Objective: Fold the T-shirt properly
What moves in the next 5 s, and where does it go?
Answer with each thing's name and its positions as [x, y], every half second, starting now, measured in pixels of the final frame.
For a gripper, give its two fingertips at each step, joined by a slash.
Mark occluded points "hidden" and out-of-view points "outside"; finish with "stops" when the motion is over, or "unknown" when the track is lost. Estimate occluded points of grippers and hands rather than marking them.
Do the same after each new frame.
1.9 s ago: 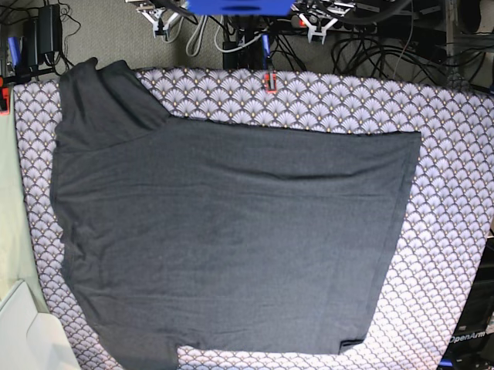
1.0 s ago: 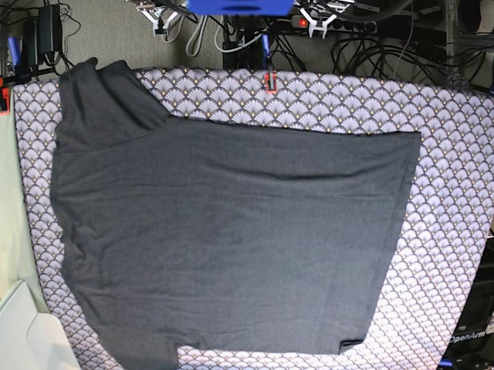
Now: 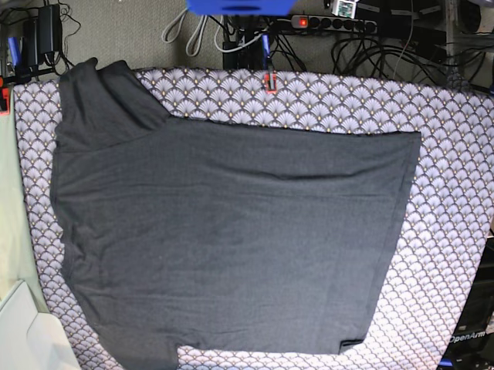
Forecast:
robot's left gripper: [334, 8]/[333, 8] [340, 34]/[338, 33] [342, 48]/[336, 47] [351, 62]/[328, 57] [352, 77]/[329, 73] [358, 81]/[335, 77] [369, 84]/[345, 80] [369, 84]/[346, 80] [375, 87]/[352, 84] [424, 141]/[402, 141] [419, 134]/[400, 137]
robot's right gripper: outside [104, 13]/[103, 13] [93, 61]/[84, 64] [104, 74]/[94, 77] [104, 83]/[92, 87] [102, 93]/[82, 99] [79, 98]/[61, 102] [74, 99]/[57, 102] [76, 97]/[75, 97] stops

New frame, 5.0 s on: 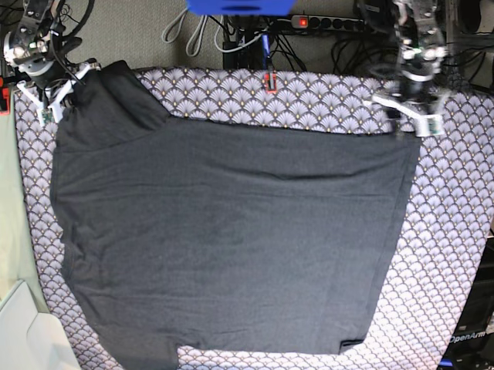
dark grey T-shirt: [218, 228] [218, 228] [218, 228] [218, 228] [218, 228] [218, 233] [217, 244] [217, 255] [219, 264] [220, 269] [220, 270]
robot's left gripper: [419, 134]/[400, 137] [435, 133]/[417, 138] [430, 138]/[413, 144] [428, 139]/[411, 144] [417, 142]/[416, 142] [420, 159]/[418, 159] [423, 191]/[421, 192] [424, 226]/[422, 227] [419, 245]/[417, 246] [416, 258]/[414, 259] [415, 265]/[414, 266]
robot's right gripper: [76, 97]/[75, 97] [76, 97]/[75, 98] [76, 97]/[75, 97] [77, 97]/[75, 97] [76, 97]/[75, 98] [70, 118]/[69, 118] [50, 166]/[49, 167] [52, 198]/[51, 198] [56, 230]/[55, 230] [69, 247]/[68, 247] [73, 261]/[71, 261]

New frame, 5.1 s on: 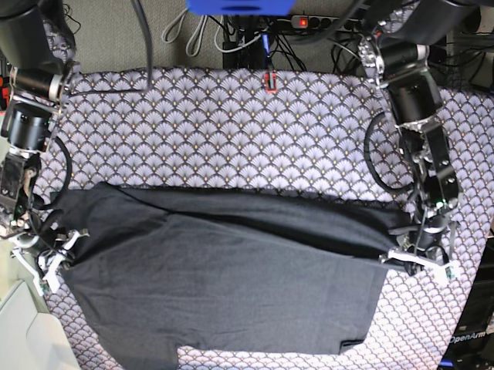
dark grey T-shirt: [220, 271] [220, 274] [221, 274] [221, 274] [222, 274] [222, 274] [222, 274] [222, 273] [222, 269] [223, 249] [223, 218]
robot's left gripper: [417, 269]/[416, 269] [422, 270]/[420, 271] [426, 258]/[408, 268] [421, 214]/[403, 222] [417, 202]/[400, 211] [416, 206]/[398, 216] [406, 210]/[404, 211] [410, 213]/[408, 214] [416, 203]/[414, 204] [425, 174]/[423, 174] [438, 143]/[436, 144]
robot's right gripper: [72, 260]/[71, 260] [70, 260]/[69, 261] [82, 255]/[62, 261] [78, 212]/[59, 217] [76, 201]/[57, 206] [75, 197]/[56, 203] [71, 193]/[52, 198] [74, 190]/[61, 193] [65, 177]/[63, 177] [66, 149]/[64, 149] [51, 120]/[50, 121]

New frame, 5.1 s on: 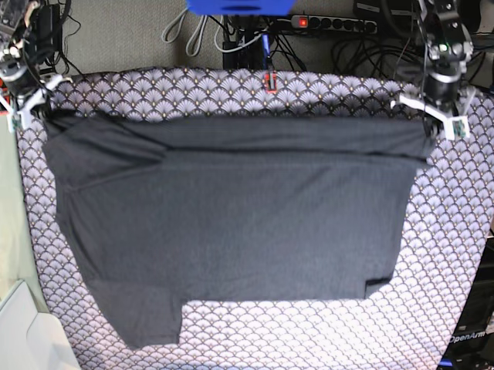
dark grey T-shirt: [223, 213] [222, 198] [222, 193] stops
robot's left gripper: [437, 135]/[435, 135] [431, 104]/[429, 105] [435, 109]/[433, 109] [455, 100]/[433, 104] [482, 161]/[460, 169] [469, 227]/[447, 237] [454, 251]/[433, 259] [455, 261]/[434, 269] [448, 256]/[428, 265] [421, 283]/[401, 290] [400, 270]/[379, 274]
robot's right gripper: [49, 115]/[47, 116] [46, 98]/[44, 98] [45, 96]/[43, 97] [28, 95]/[7, 96] [20, 170]/outside [68, 250]/[47, 252] [76, 262]/[55, 261] [86, 236]/[65, 235] [85, 231]/[74, 230] [81, 231]/[79, 231] [81, 231]/[79, 231]

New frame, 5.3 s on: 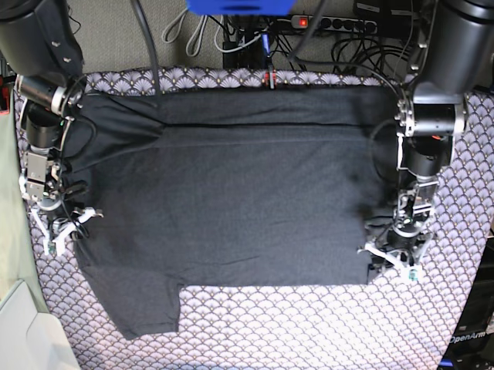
dark grey T-shirt: [222, 192] [222, 192] [222, 192] [221, 191] [221, 186] [221, 178] [219, 169] [218, 160] [216, 150] [214, 147] [213, 145]
robot's left gripper: [402, 267]/[382, 271] [402, 249]/[382, 253] [399, 245]/[387, 248] [393, 253]/[391, 253] [394, 251]/[392, 252] [407, 246]/[405, 246] [424, 224]/[423, 225] [432, 207]/[430, 208] [434, 172]/[432, 173] [433, 163]/[431, 164] [431, 150]/[429, 150]
robot's right gripper: [81, 231]/[79, 231] [81, 231]/[79, 231] [81, 231]/[79, 231] [76, 233]/[74, 233] [63, 227]/[60, 227] [68, 213]/[66, 214] [59, 196]/[57, 196] [60, 171]/[58, 171] [60, 157]/[58, 158] [58, 146]/[56, 146] [58, 140]/[56, 141]

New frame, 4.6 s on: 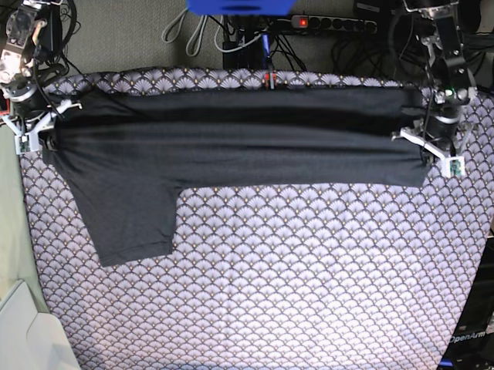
dark grey T-shirt: [214, 146] [213, 145] [212, 143] [212, 142] [211, 142] [211, 142] [211, 142] [211, 142] [214, 140] [224, 135] [233, 129]
robot's left gripper: [433, 160]/[431, 160] [429, 142]/[428, 143] [427, 136]/[426, 137] [443, 131]/[419, 135] [444, 130]/[419, 135] [440, 131]/[415, 135] stops
robot's right gripper: [57, 146]/[55, 146] [58, 141]/[55, 141] [60, 132]/[58, 132] [65, 128]/[45, 132] [30, 160]/[10, 160] [96, 237]/[76, 240] [105, 250]/[86, 250] [117, 235]/[101, 235] [101, 223]/[99, 223] [85, 194]/[84, 194] [61, 157]/[60, 157]

